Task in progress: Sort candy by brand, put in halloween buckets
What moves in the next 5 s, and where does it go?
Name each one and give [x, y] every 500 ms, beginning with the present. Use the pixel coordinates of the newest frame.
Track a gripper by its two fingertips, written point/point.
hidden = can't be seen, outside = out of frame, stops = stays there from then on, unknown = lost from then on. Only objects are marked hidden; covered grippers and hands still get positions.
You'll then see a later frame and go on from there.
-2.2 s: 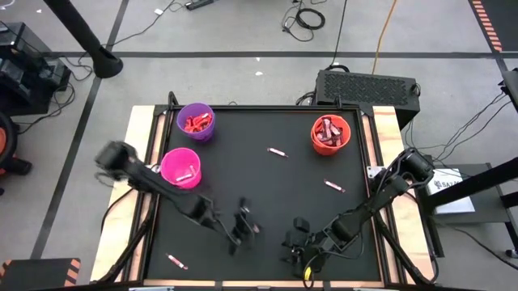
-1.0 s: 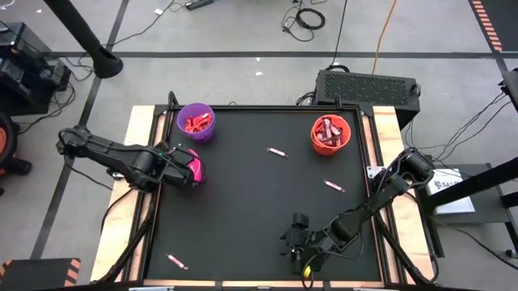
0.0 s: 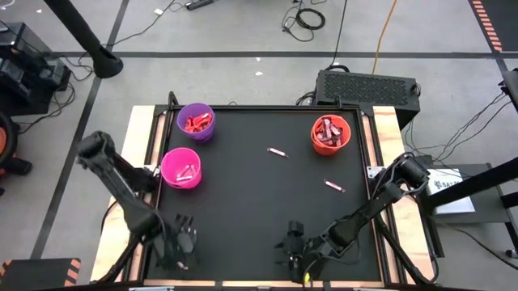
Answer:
pink wrapped candy: [176, 261] hidden hidden [199, 255] [204, 193] [189, 177] hidden hidden hidden [189, 169] [189, 169]
left gripper: [191, 247]/[179, 256] [185, 256]/[171, 266] [180, 259]/[175, 263] [195, 254]/[193, 258] [205, 191]/[203, 195] [190, 175]/[189, 179] [187, 173]/[186, 188] [202, 180]/[201, 196] [221, 189]/[218, 204] [240, 198]/[236, 212] [240, 195]/[236, 210]
right gripper: [274, 262]/[274, 247] [272, 265]/[270, 248] [272, 264]/[270, 247] [272, 264]/[270, 247] [272, 264]/[270, 247] [273, 264]/[271, 247] [273, 263]/[272, 246] [290, 243]/[290, 227] [310, 217]/[312, 204] [330, 192]/[334, 180] [330, 188]/[332, 183]

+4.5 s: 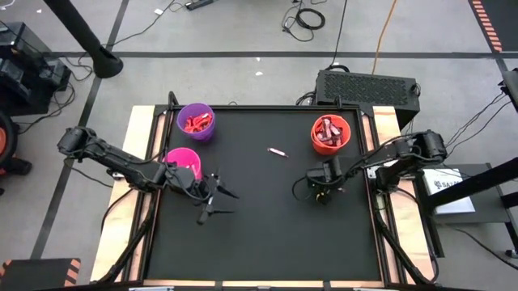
pink wrapped candy: [334, 186] hidden [277, 194] [270, 199] [267, 199] [266, 198] [261, 198] [226, 183] [192, 169] hidden hidden
left gripper: [240, 198]/[236, 212] [240, 195]/[236, 210] [251, 197]/[248, 211] [264, 200]/[261, 214] [270, 196]/[270, 209] [270, 200]/[270, 206] [264, 200]/[264, 205] [230, 184]/[229, 188] [195, 168]/[194, 172] [194, 163]/[190, 172] [201, 163]/[195, 175]
right gripper: [330, 192]/[334, 180] [330, 188]/[332, 183] [284, 193]/[285, 189] [266, 199]/[266, 196] [264, 200]/[264, 196] [263, 200]/[263, 196] [268, 206]/[270, 194] [269, 210]/[271, 197] [270, 213]/[272, 201] [271, 191]/[274, 178] [272, 166]/[277, 155]

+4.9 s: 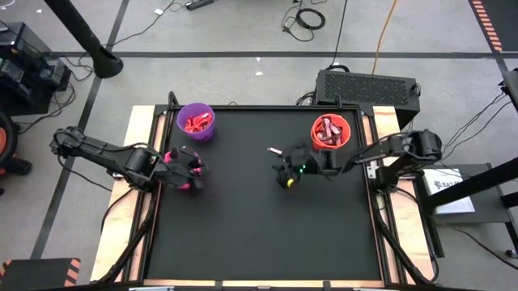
pink wrapped candy: [278, 152] hidden hidden hidden [199, 166] [186, 165] hidden hidden hidden hidden [185, 168]
left gripper: [199, 162]/[193, 175] [209, 166]/[203, 179] [219, 171]/[214, 183] [213, 167]/[214, 177] [197, 143]/[203, 150] [189, 135]/[195, 143] [194, 141]/[199, 150] [206, 153]/[209, 162] [218, 164]/[219, 174] [212, 163]/[212, 173] [200, 161]/[200, 170]
right gripper: [272, 167]/[277, 155] [274, 162]/[278, 153] [275, 156]/[278, 150] [248, 158]/[249, 154] [208, 167]/[208, 164] [185, 166]/[186, 161] [199, 165]/[201, 159] [234, 167]/[237, 158] [269, 168]/[272, 157] [300, 168]/[302, 157] [311, 164]/[312, 161]

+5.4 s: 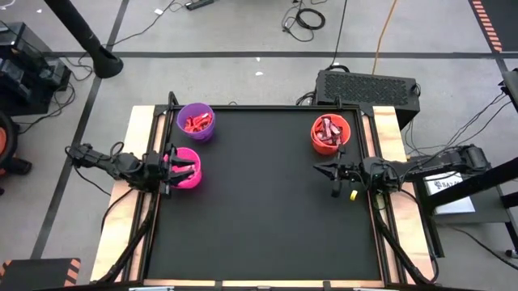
left gripper: [196, 162]/[195, 172] [201, 170]/[200, 179] [202, 177]/[199, 186] stops

